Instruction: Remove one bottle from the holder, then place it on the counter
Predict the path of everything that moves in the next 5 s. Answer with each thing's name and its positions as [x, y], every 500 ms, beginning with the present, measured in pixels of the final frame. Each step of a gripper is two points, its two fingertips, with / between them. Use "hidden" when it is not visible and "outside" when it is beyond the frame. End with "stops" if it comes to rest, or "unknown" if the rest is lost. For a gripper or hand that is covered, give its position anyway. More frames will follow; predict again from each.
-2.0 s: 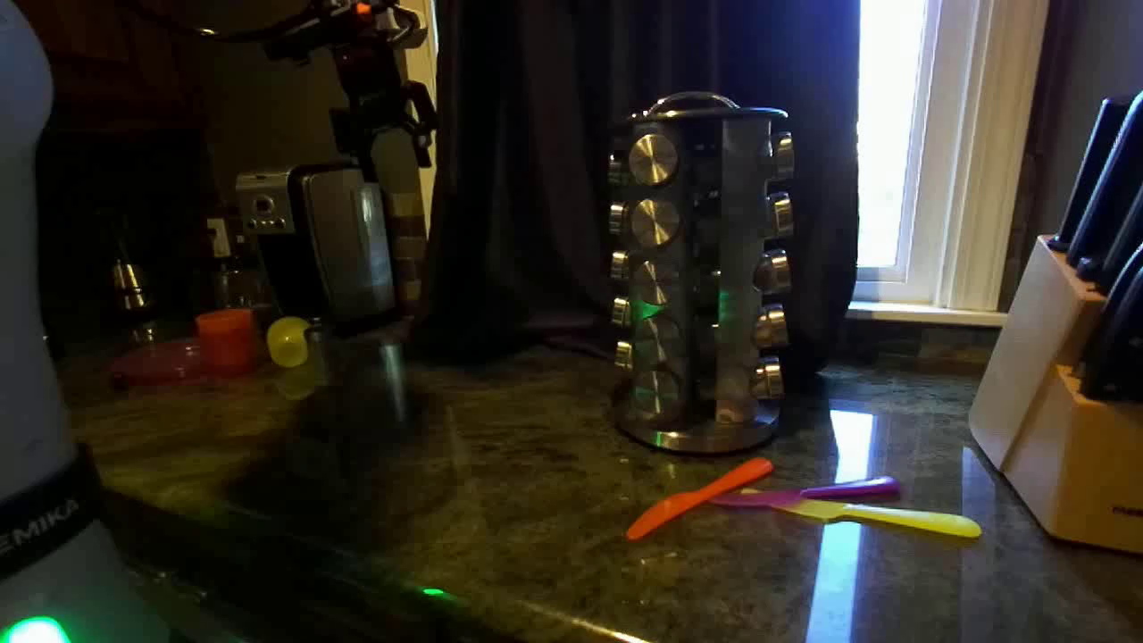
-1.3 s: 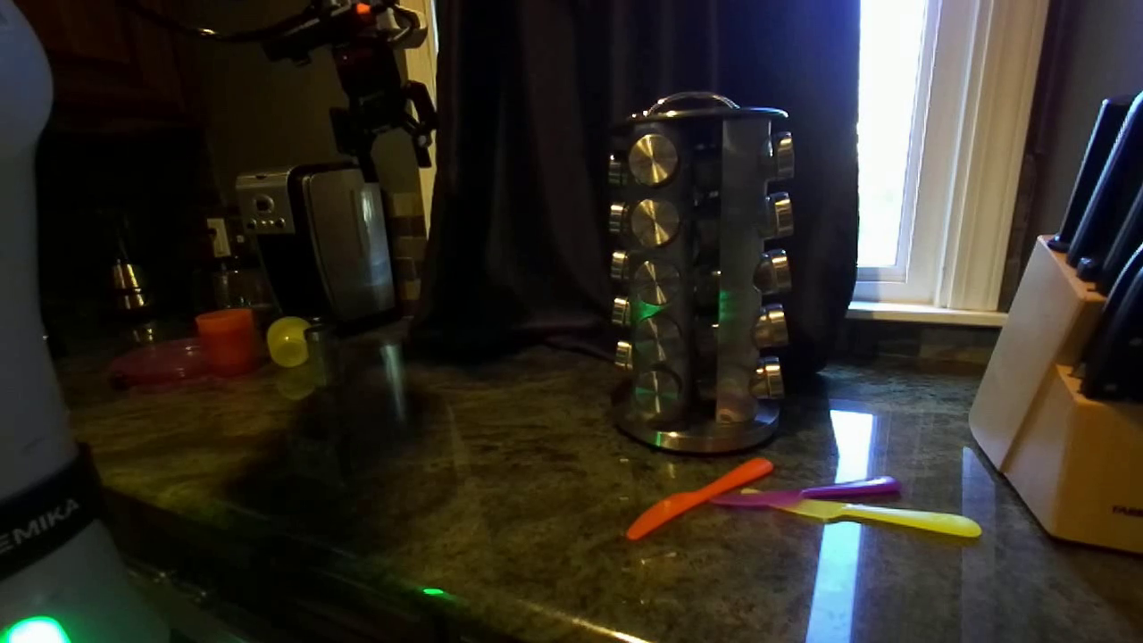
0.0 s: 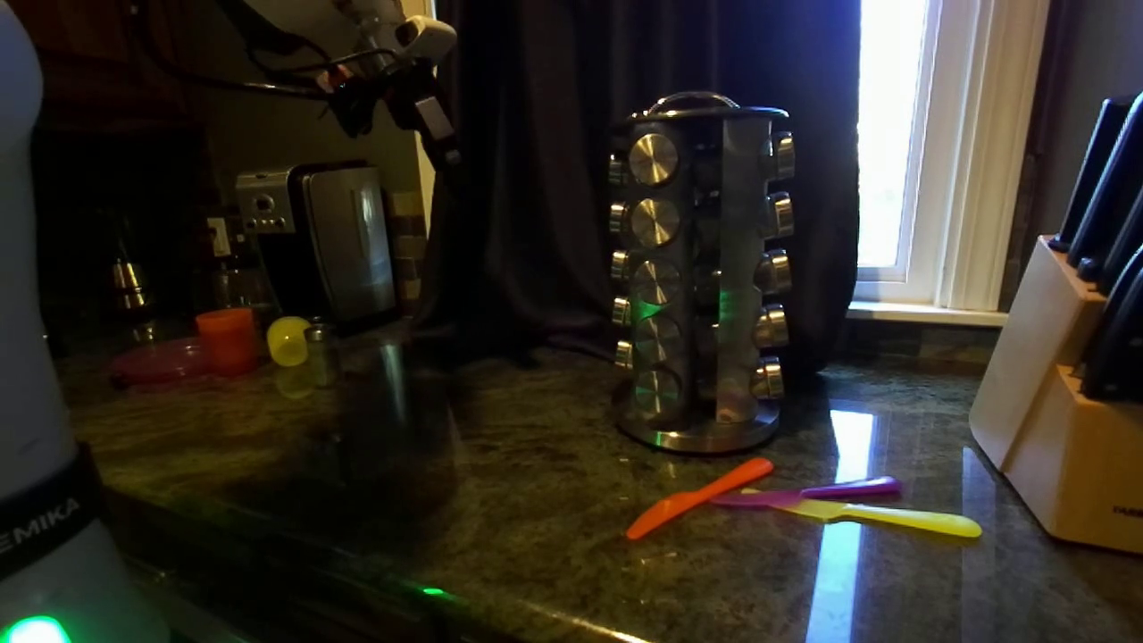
gripper: [466, 183]/[464, 202] [486, 203]/[504, 215] [503, 213]/[535, 220] [506, 213]/[537, 219] [545, 223]/[574, 230] [571, 248]/[594, 244] [589, 261]/[610, 255] [603, 268]/[623, 261] [623, 274]/[637, 265] [636, 276]/[642, 271] [636, 276]/[640, 272]

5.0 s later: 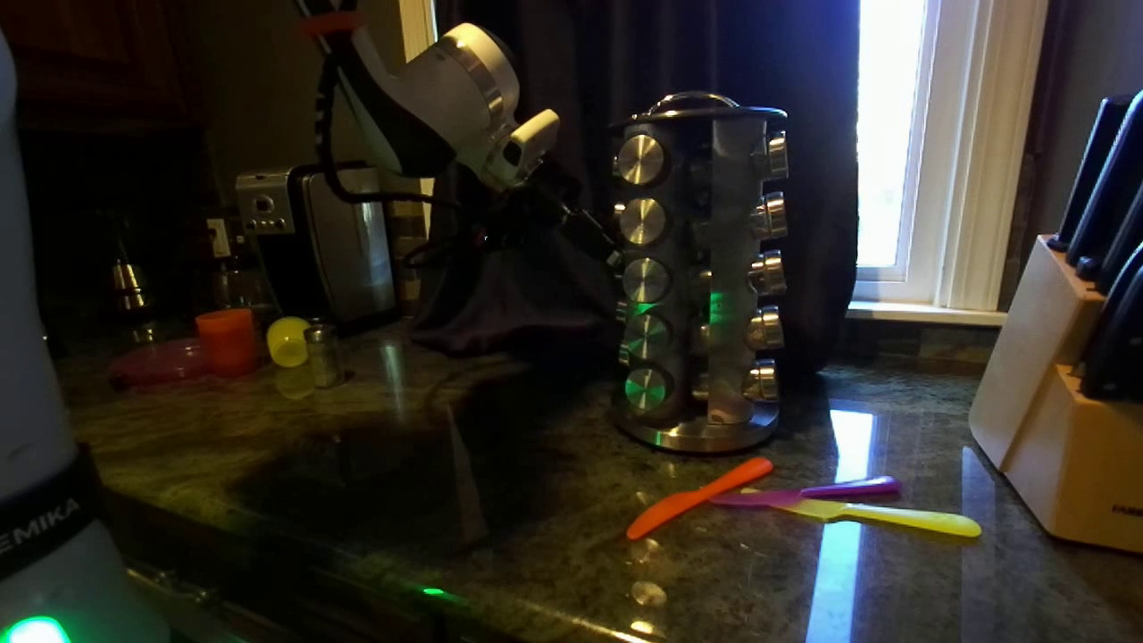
glass spice bottle with silver cap: [650, 270] [650, 270] [645, 270] [625, 270] [598, 272] [557, 273] [508, 271] [459, 270] [428, 276] [406, 285] [383, 293]
gripper: [636, 276]/[640, 272] [634, 275]/[638, 272] [633, 276]/[637, 273] [613, 274]/[619, 271] [581, 278]/[588, 276] [555, 285]/[563, 283] [493, 275]/[506, 277] [438, 257]/[446, 261] [400, 265]/[405, 265] [401, 267]/[405, 266] [367, 275]/[369, 271]

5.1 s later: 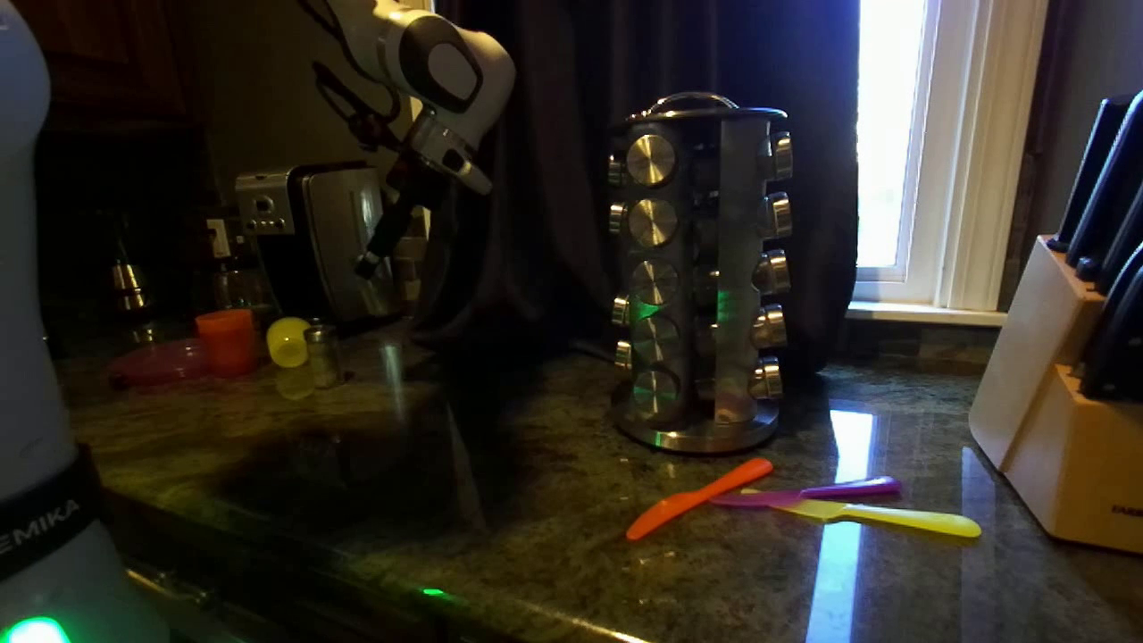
glass spice bottle with silver cap: [380, 295] [325, 306] [312, 312] [321, 326] [338, 342] [351, 351] stops
gripper: [362, 277]/[364, 272] [314, 288]/[312, 280] [300, 302]/[294, 294] [314, 314]/[305, 307] [330, 331]/[323, 324] [343, 342]/[338, 336] [353, 340]/[351, 333] [348, 336]/[348, 328] [343, 344]/[344, 336] [341, 347]/[342, 339] [348, 343]/[351, 328]

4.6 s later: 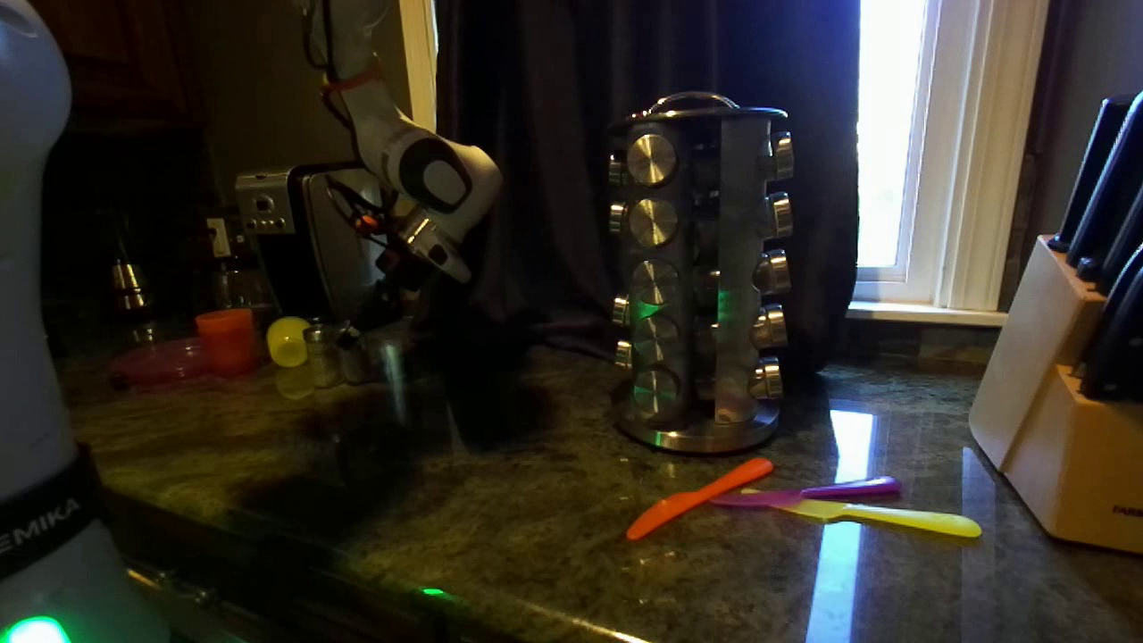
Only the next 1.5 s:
gripper: [341, 347]/[343, 338] [349, 341]/[352, 327] [381, 304]/[373, 297] [401, 200]/[380, 203]

